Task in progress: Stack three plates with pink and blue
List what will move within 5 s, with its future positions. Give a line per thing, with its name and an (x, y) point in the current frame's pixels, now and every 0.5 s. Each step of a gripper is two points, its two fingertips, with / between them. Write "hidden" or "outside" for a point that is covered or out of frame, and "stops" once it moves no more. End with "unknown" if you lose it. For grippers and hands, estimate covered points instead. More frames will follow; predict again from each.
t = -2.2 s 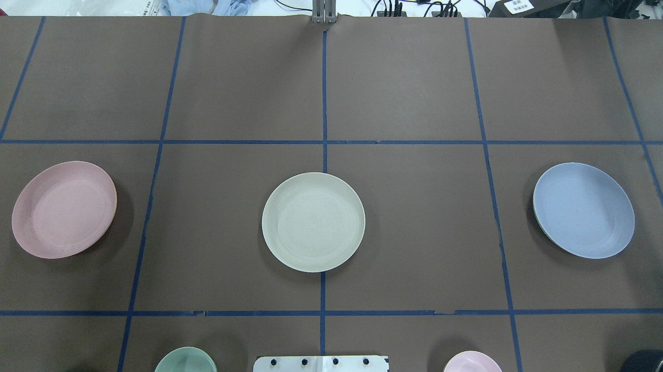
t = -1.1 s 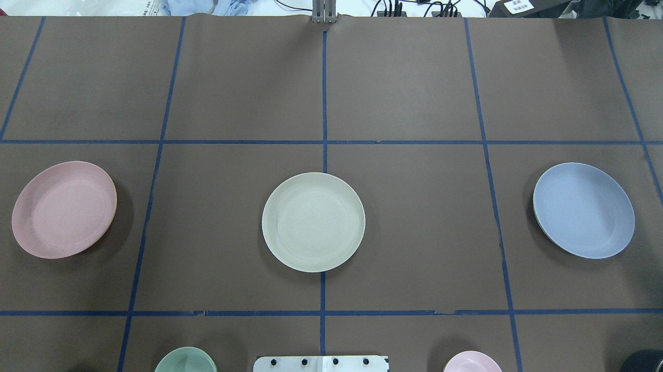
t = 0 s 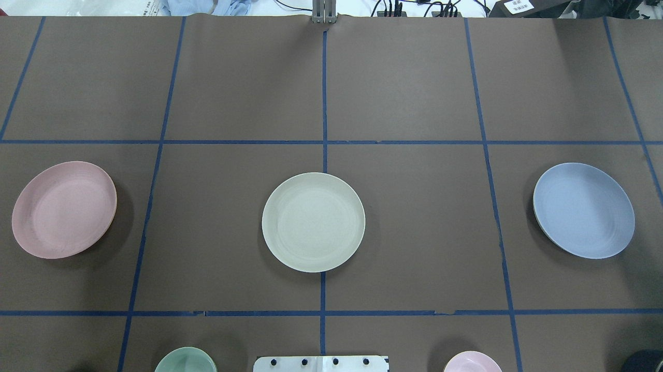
pink plate: (64, 210) (64, 210) (64, 210) (64, 210) (63, 210) (62, 217) (95, 221) (180, 214) (265, 207) (304, 222) (312, 223)
robot's left gripper: outside outside outside/(11, 180) (1, 193)/(30, 205) (12, 202)/(27, 209) (22, 207)/(24, 207) (40, 203)/(41, 203) (104, 168)/(105, 169) (211, 185)/(213, 185) (253, 208)/(254, 208) (253, 205)/(262, 205)

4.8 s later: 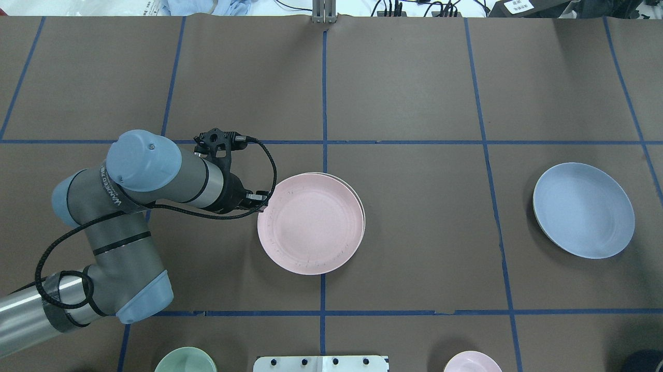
blue plate: (583, 210) (583, 210) (583, 210) (583, 210) (583, 210) (581, 212) (555, 201) (496, 161) (421, 144) (347, 176) (314, 215)
robot's left gripper: (258, 208)/(260, 208) (232, 193)/(256, 194) (158, 172)/(193, 182) (144, 167)/(179, 178) (144, 166)/(179, 178) (145, 166)/(180, 178) (142, 166)/(177, 177) (82, 143)/(115, 159) outside/(15, 158) outside outside
robot's right gripper: outside outside (628, 171)/outside (623, 203)/(655, 195) (616, 209)/(632, 206) (619, 210)/(625, 208) (599, 194)/(602, 193) (544, 150)/(546, 149) (457, 133)/(458, 133) (397, 171)/(399, 171) (361, 210)/(365, 210)

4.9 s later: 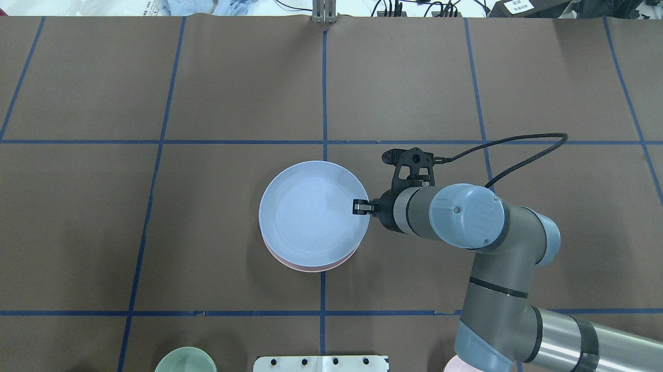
robot's right gripper: (364, 206)/(366, 207) (342, 198)/(370, 200) (396, 144)/(437, 143) (537, 103)/(575, 90) (659, 137)/outside outside outside outside outside outside outside

